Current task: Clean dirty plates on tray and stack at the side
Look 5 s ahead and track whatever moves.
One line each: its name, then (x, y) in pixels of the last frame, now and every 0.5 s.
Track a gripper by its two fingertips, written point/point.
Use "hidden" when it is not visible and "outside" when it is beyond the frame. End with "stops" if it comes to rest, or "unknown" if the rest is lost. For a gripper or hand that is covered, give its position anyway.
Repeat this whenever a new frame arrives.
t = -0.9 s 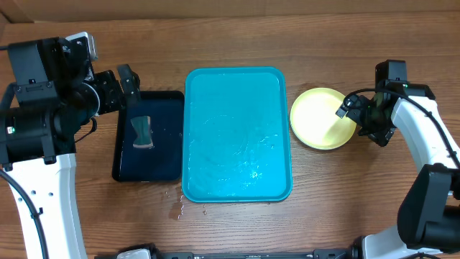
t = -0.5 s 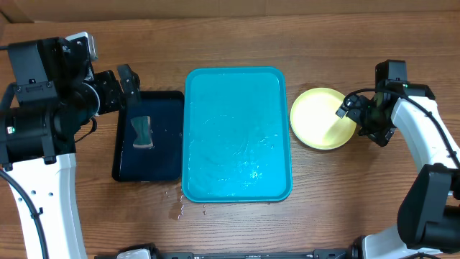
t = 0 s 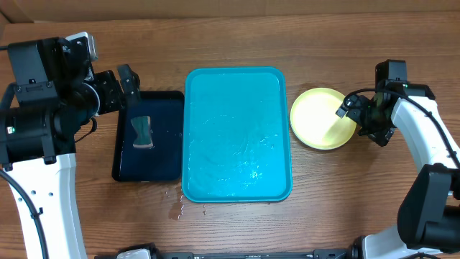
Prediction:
robot's left gripper: (96, 92)/(138, 80) (96, 92)/(138, 80) (96, 92)/(138, 80) (96, 92)/(138, 80) (78, 105)/(127, 95) (83, 179)/(136, 173) (95, 192)/(144, 189) (73, 152)/(130, 159) (98, 144)/(139, 141) (112, 159)/(147, 149) (111, 158)/(147, 149)

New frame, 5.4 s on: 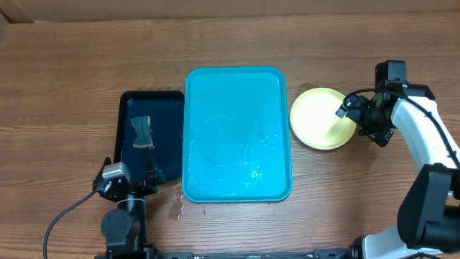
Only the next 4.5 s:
robot's right gripper: (341, 117)/(370, 137) (341, 117)/(370, 137) (361, 90)/(394, 112) (400, 102)/(442, 125) (413, 133)/outside (371, 143)/(428, 132) (343, 139)/(387, 130) (324, 150)/(361, 142) (327, 150)/(367, 141) (326, 150)/(367, 141)

